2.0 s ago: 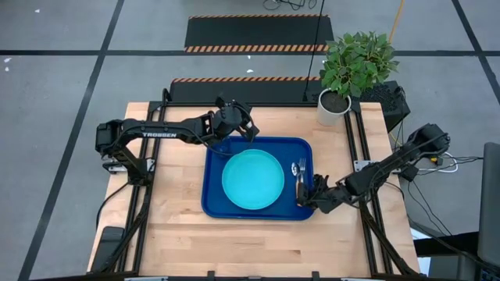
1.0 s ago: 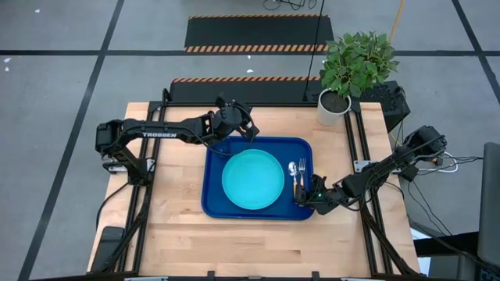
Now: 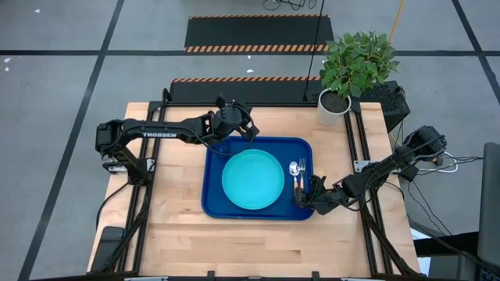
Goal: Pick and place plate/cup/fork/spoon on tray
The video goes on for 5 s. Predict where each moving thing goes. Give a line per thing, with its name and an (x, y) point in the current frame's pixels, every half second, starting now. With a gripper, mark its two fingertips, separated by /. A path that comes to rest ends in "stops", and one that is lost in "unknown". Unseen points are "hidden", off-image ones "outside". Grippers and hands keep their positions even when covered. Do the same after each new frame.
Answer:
robot's right gripper: (289, 201)/(294, 203) (290, 205)/(294, 206) (291, 211)/(295, 210) (297, 198)/(299, 195) (297, 191)/(297, 191) (295, 189)/(295, 189) (296, 181)/(296, 181) (294, 185)/(294, 185) (293, 181)/(293, 181) (291, 178)/(291, 178) (295, 177)/(295, 177)

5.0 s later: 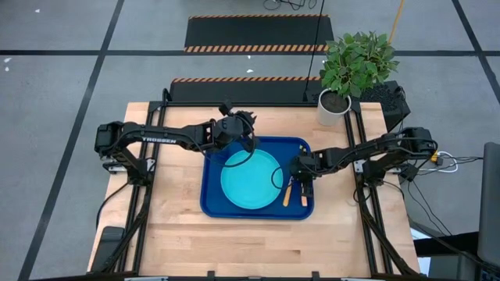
robot's right gripper: (295, 177)/(295, 177) (294, 172)/(294, 172) (292, 169)/(292, 169) (292, 169)/(292, 169) (292, 165)/(292, 165) (290, 156)/(290, 156) stops

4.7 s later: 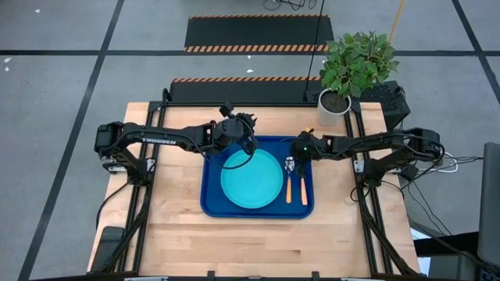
robot's right gripper: (288, 154)/(288, 154) (288, 154)/(288, 154) (290, 156)/(290, 156) (293, 165)/(293, 165) (294, 183)/(294, 183) (291, 188)/(291, 188) (293, 186)/(293, 186) (292, 191)/(292, 191) (290, 192)/(290, 192) (303, 175)/(303, 175) (313, 169)/(313, 169)

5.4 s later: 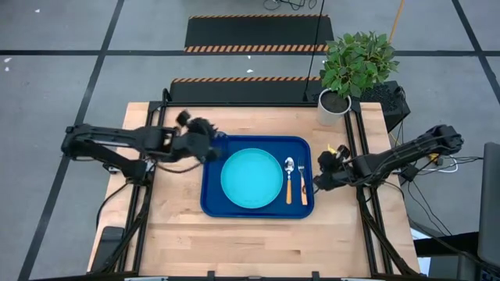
robot's left gripper: (217, 123)/(220, 126) (192, 146)/(194, 149) (177, 161)/(180, 164) (182, 171)/(185, 173) (182, 171)/(184, 173) (190, 170)/(192, 173) (191, 171)/(194, 172) (192, 168)/(194, 170) stops
robot's right gripper: (317, 160)/(317, 160) (327, 162)/(327, 161) (324, 168)/(330, 164) (316, 177)/(322, 174) (314, 182)/(319, 179) (317, 183)/(319, 181) (317, 183)/(317, 183) (310, 182)/(314, 180) (307, 182)/(312, 181) (308, 179)/(312, 178) (306, 179)/(311, 177)

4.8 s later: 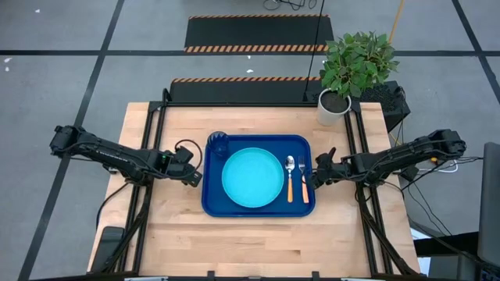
robot's left gripper: (192, 166)/(194, 168) (192, 166)/(194, 168) (192, 166)/(195, 168) (196, 167)/(198, 169) (189, 145)/(191, 148) (189, 158)/(189, 158) (188, 160)/(188, 160) (189, 166)/(189, 166) (186, 179)/(186, 179) (191, 180)/(191, 180) (195, 171)/(195, 171)
robot's right gripper: (307, 179)/(311, 177) (304, 179)/(308, 177) (304, 180)/(308, 178) (305, 175)/(308, 173) (314, 160)/(314, 158) (326, 153)/(326, 153) (320, 158)/(320, 158) (318, 164)/(318, 164) stops

